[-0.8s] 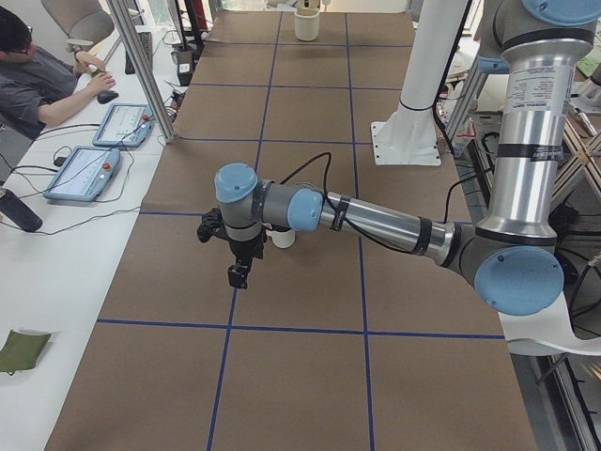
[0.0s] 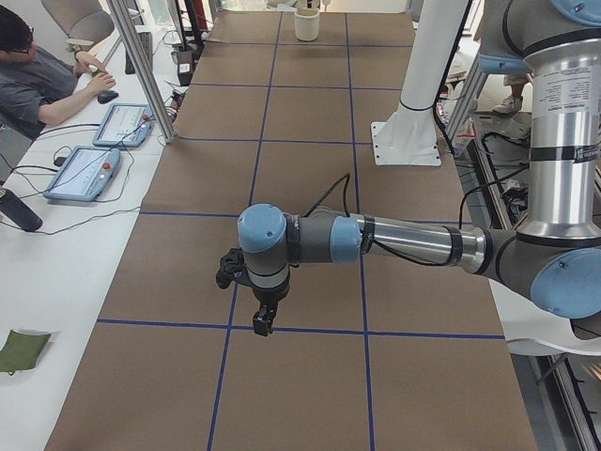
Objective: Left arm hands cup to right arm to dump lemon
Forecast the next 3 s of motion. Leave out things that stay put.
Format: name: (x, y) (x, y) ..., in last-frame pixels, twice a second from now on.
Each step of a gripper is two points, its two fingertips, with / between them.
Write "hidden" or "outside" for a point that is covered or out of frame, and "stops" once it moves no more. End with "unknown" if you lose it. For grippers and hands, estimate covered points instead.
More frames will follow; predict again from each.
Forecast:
robot's left gripper: (268, 330)/(281, 297) (266, 324)/(279, 291) (260, 319)/(274, 286) (259, 316)/(274, 284) stops

